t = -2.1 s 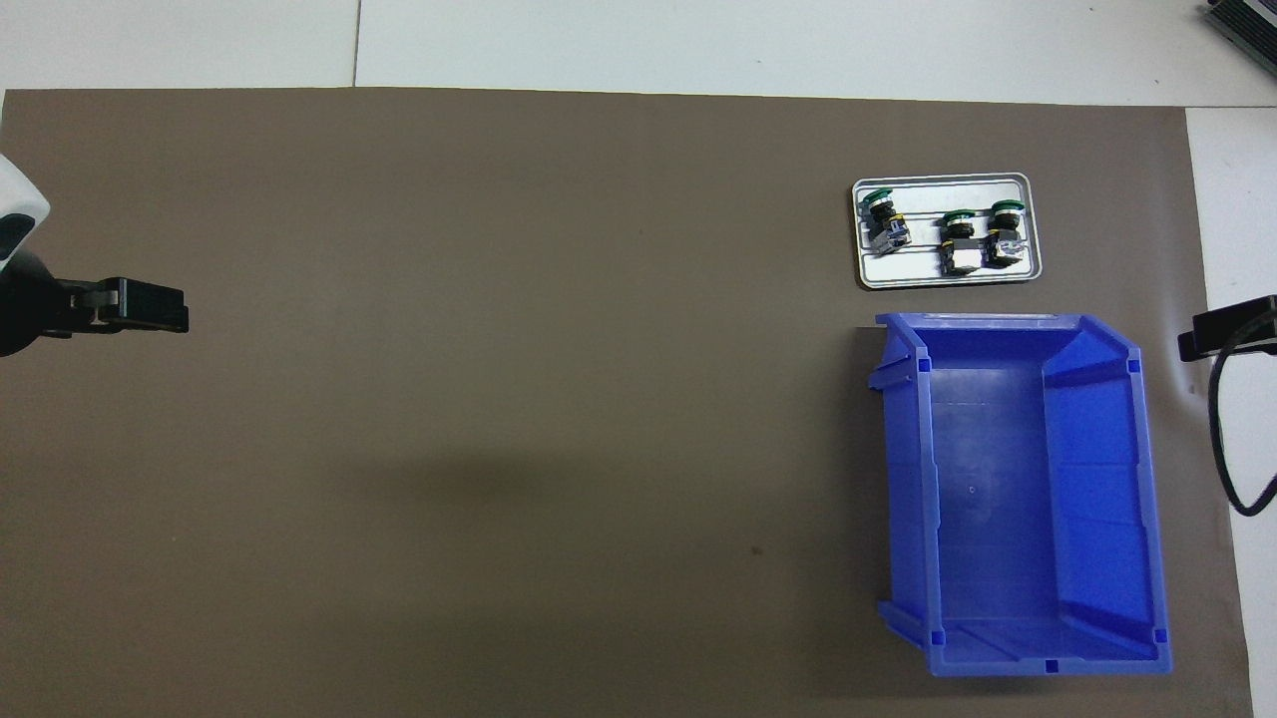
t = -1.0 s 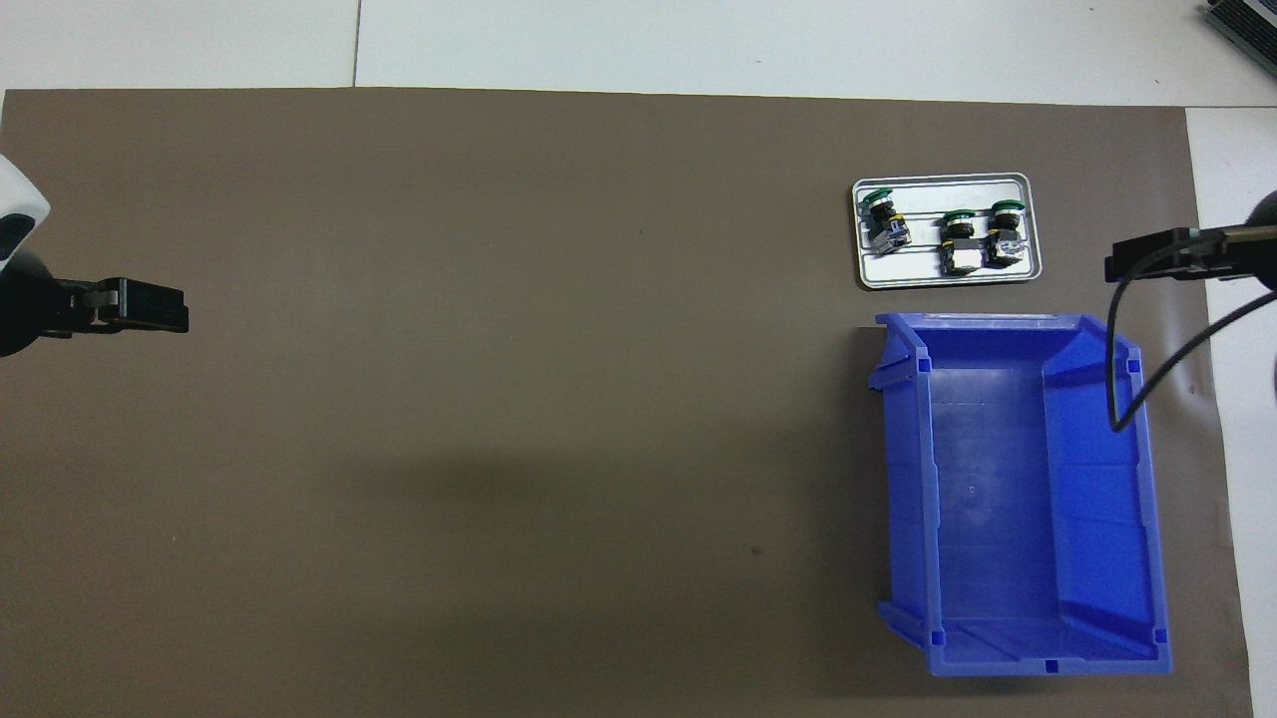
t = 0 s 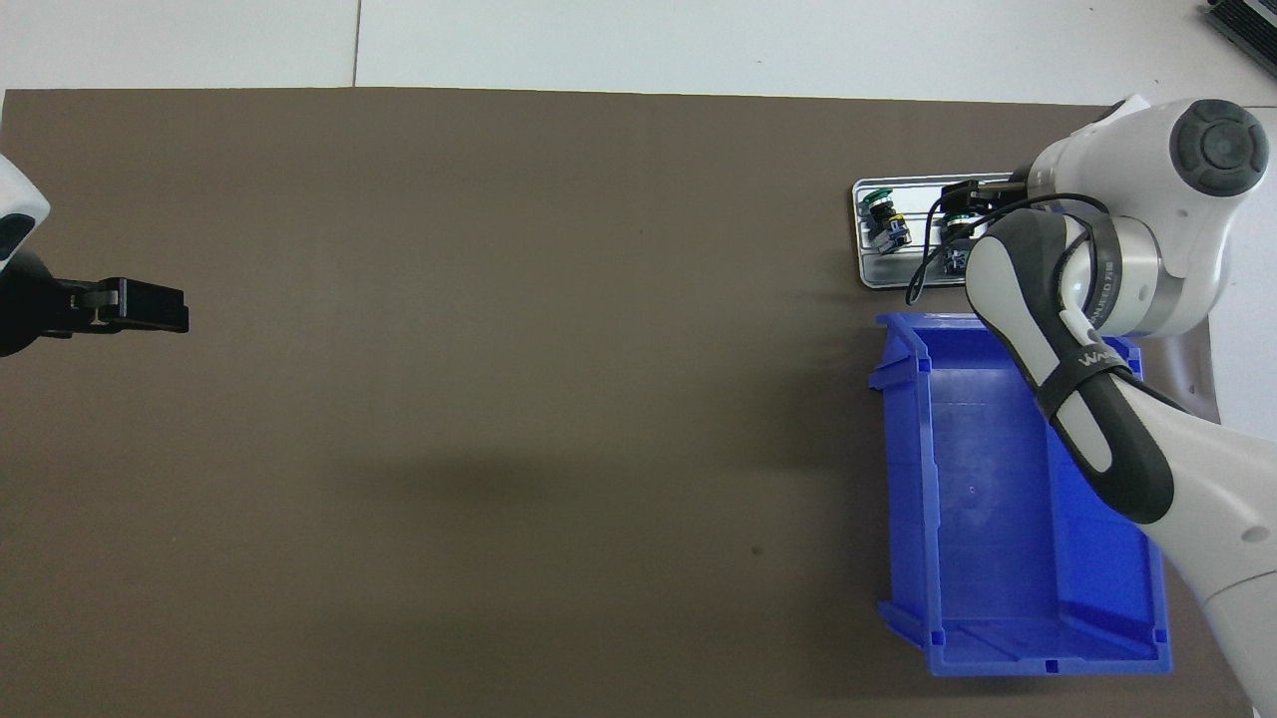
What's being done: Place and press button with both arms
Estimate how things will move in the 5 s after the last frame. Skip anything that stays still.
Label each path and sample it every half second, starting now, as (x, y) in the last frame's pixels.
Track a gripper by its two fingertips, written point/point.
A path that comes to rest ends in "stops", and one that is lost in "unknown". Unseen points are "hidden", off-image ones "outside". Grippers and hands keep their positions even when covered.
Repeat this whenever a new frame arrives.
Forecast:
green push button: (960, 241) hidden hidden hidden hidden (920, 197) (828, 203) hidden hidden hidden (593, 353)
robot's left gripper: (182, 320)/(71, 325) (182, 320)/(71, 325) (182, 320)/(71, 325) (182, 320)/(71, 325) (182, 320)/(71, 325) (182, 320)/(71, 325) (182, 320)/(71, 325) (184, 320)/(73, 325) (195, 321)/(84, 325) (240, 324)/(130, 321) (322, 340)/(225, 306)
robot's right gripper: (1019, 218)/(947, 215) (1003, 230)/(935, 226) (979, 239)/(929, 237) (972, 245)/(943, 244) (997, 204)/(966, 193) (938, 204)/(917, 175) (736, 271)/(728, 237) (607, 343)/(603, 312) (605, 364)/(600, 331) (684, 318)/(659, 247) (930, 261)/(867, 198)

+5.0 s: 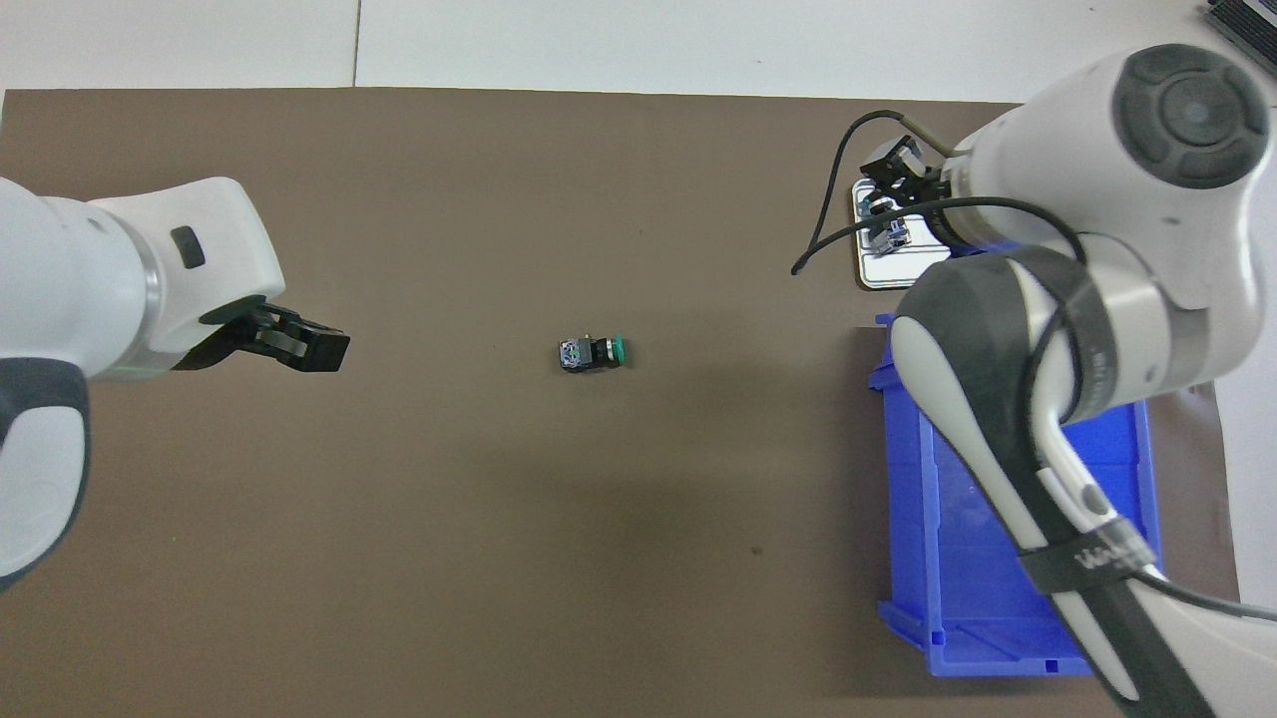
robot's left gripper: (326, 341)/(232, 307) (493, 360)/(422, 310) (544, 358)/(508, 305) (574, 374)/(550, 319) (605, 380)/(586, 329) (619, 355)/(600, 307) (618, 361)/(599, 315) (617, 372)/(600, 328) (625, 376)/(609, 332) (620, 361)/(602, 315) (619, 379)/(602, 333)
robot's right gripper: (938, 260)/(873, 198) (1154, 280)/(1063, 236) (1257, 293)/(1150, 268) outside/(1165, 305) outside/(1170, 305) outside/(1175, 305) outside/(1166, 305) outside/(1173, 307) (1265, 319)/(1150, 309) stops

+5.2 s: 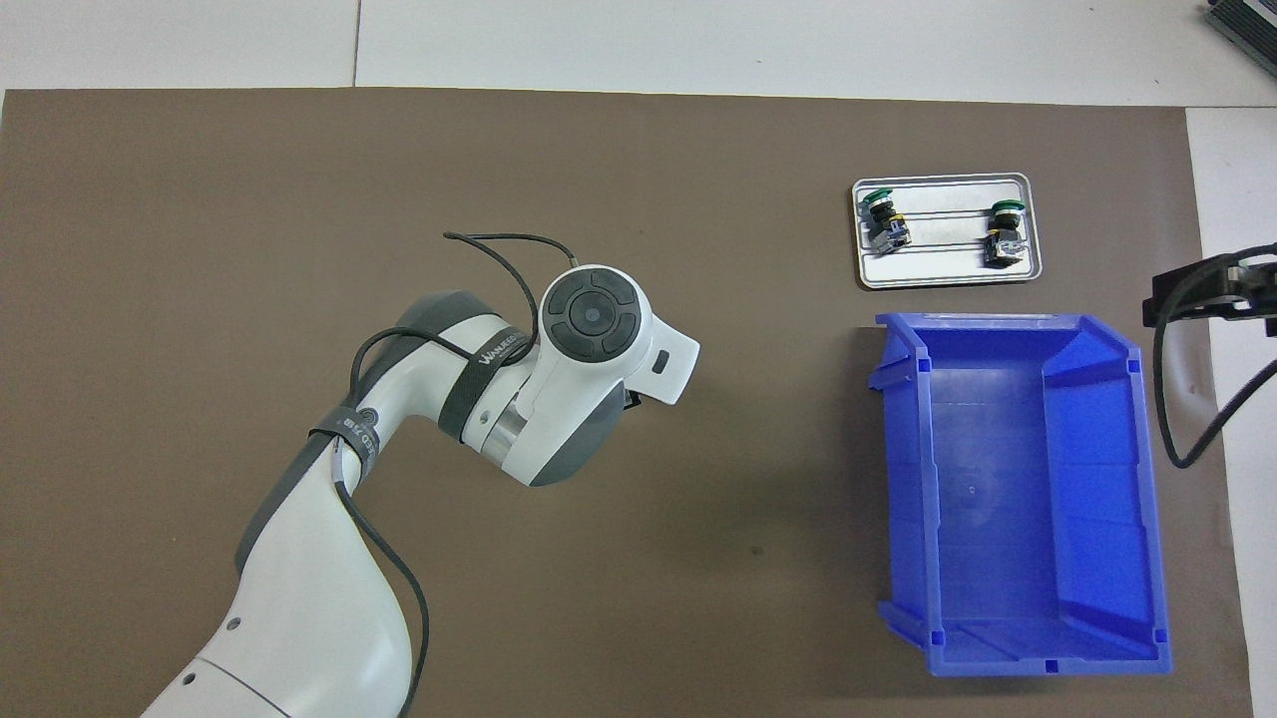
green push button: hidden hidden hidden hidden hidden hidden hidden hidden hidden (467, 269) (436, 269)
robot's left gripper: (619, 383)/(602, 337) (625, 390)/(610, 345) (632, 379)/(615, 334) (633, 376)/(616, 331) (631, 383)/(614, 339) (632, 385)/(618, 343) (631, 380)/(623, 352) (613, 362)/(605, 333) (540, 294)/(528, 265) (489, 287)/(476, 258) (441, 291)/(429, 261)

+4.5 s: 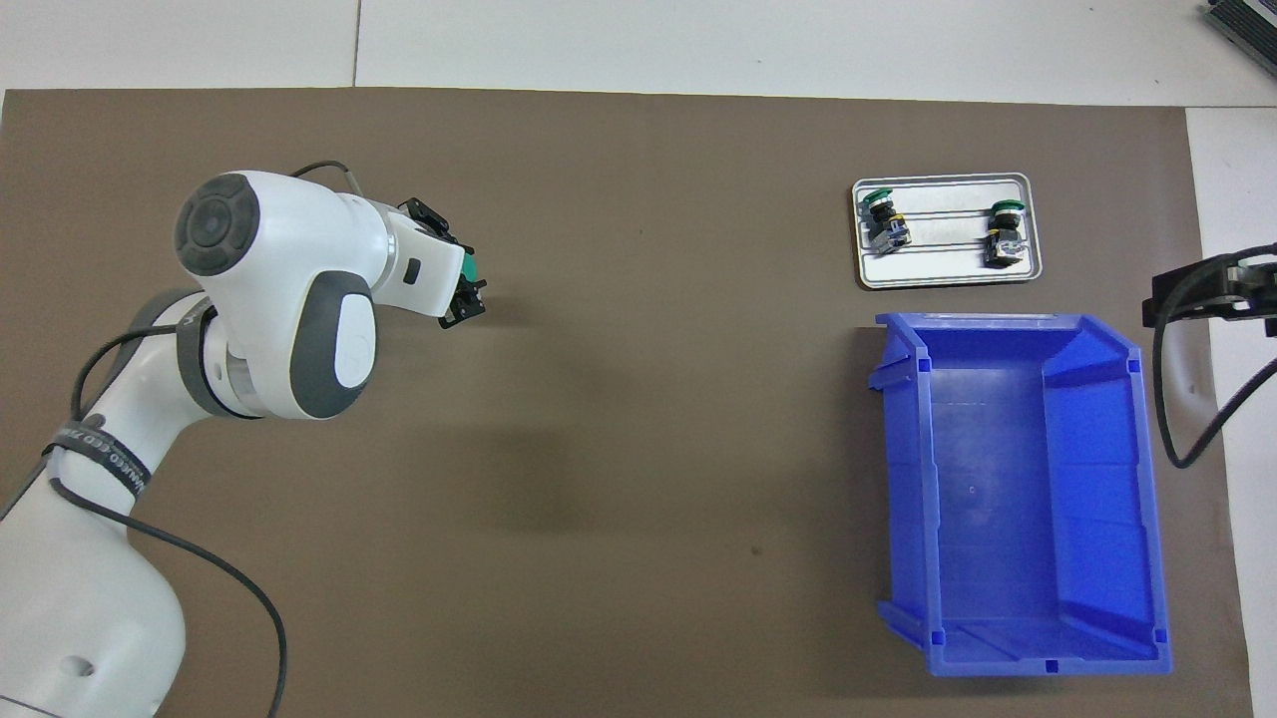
green push button: (467, 269) (436, 269) (398, 264) (396, 255) (397, 247) (370, 220) (335, 201) (381, 218) (472, 296) (514, 319) (547, 341)
robot's left gripper: (488, 287)/(476, 258) (440, 291)/(429, 261) (416, 283)/(405, 251) (419, 274)/(404, 243) (419, 252)/(401, 221) (377, 219)/(357, 187) (373, 216)/(353, 177) (424, 260)/(411, 217) (509, 322)/(502, 280) (543, 344)/(537, 304) (574, 363)/(571, 328)

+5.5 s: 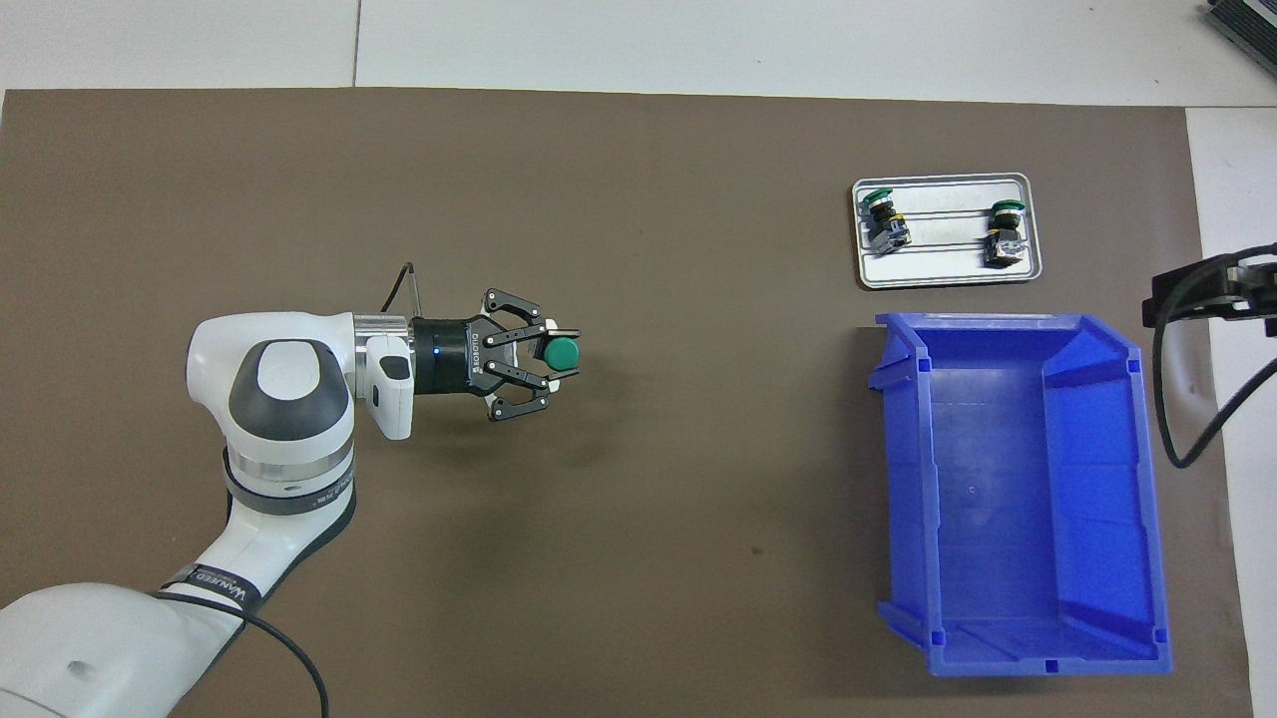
green push button: (563, 355) (573, 378) (577, 397) (576, 405) (573, 411) (571, 415) (570, 414) (567, 410) (564, 402) (561, 394) (560, 390)
robot's left gripper: (580, 372)/(578, 338) (590, 394)/(590, 360) (591, 411)/(592, 379) (591, 422)/(589, 391) (589, 428)/(586, 398) (586, 428)/(583, 399) (585, 426)/(582, 397) (584, 424)/(580, 395) (582, 423)/(578, 390) (573, 434)/(564, 370) (585, 438)/(577, 374)

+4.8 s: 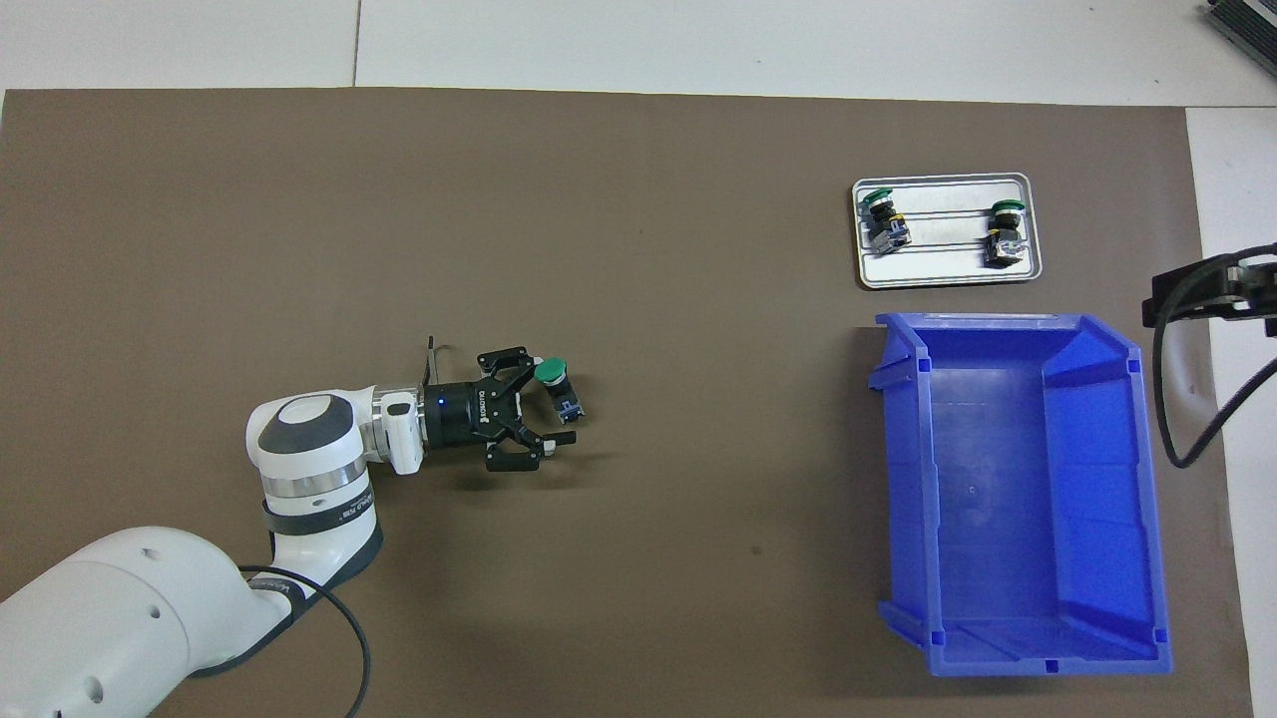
robot's left gripper: (577, 436)/(569, 372) (589, 438)/(581, 373) (592, 439)/(585, 373) (592, 446)/(585, 380) (591, 444)/(584, 377) (590, 382)/(579, 308) (598, 311)/(577, 235) (592, 290)/(570, 212) (517, 292)/(504, 207) (420, 294)/(425, 206) (342, 283)/(364, 198)

